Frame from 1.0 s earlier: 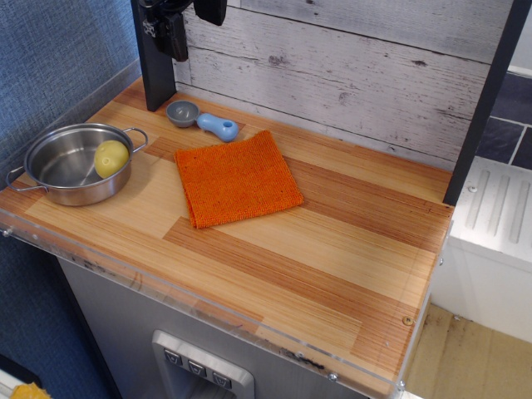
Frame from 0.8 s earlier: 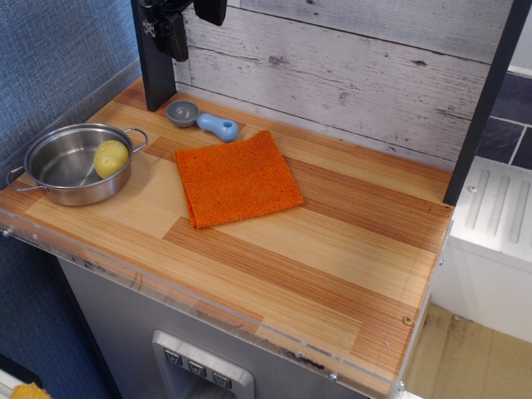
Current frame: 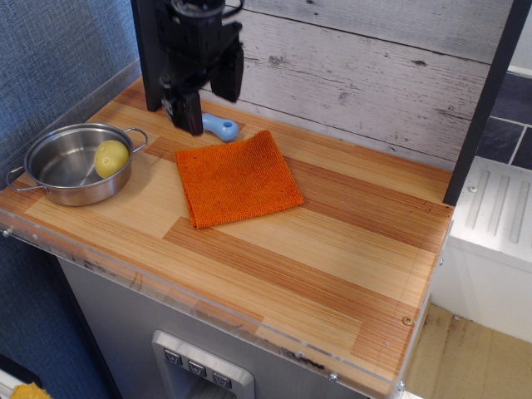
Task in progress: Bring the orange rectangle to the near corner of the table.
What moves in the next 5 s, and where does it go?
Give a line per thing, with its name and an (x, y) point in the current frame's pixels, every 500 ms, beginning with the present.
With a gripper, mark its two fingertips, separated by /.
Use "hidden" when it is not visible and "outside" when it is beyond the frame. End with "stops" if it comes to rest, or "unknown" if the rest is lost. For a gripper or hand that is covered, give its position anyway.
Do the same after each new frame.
orange cloth: (238, 180) (238, 180) (239, 180) (265, 198) (291, 217) (310, 257) (325, 293) (324, 293) (312, 287) stops
black robot gripper: (195, 135)/(232, 101) (210, 182)/(246, 151) (220, 204)/(254, 175) (246, 224)/(281, 194) (271, 244)/(308, 213) (287, 287)/(329, 254) (296, 327)/(344, 293) (291, 323)/(340, 289) (270, 302)/(321, 267) (277, 239)/(332, 202) (280, 214)/(338, 175)

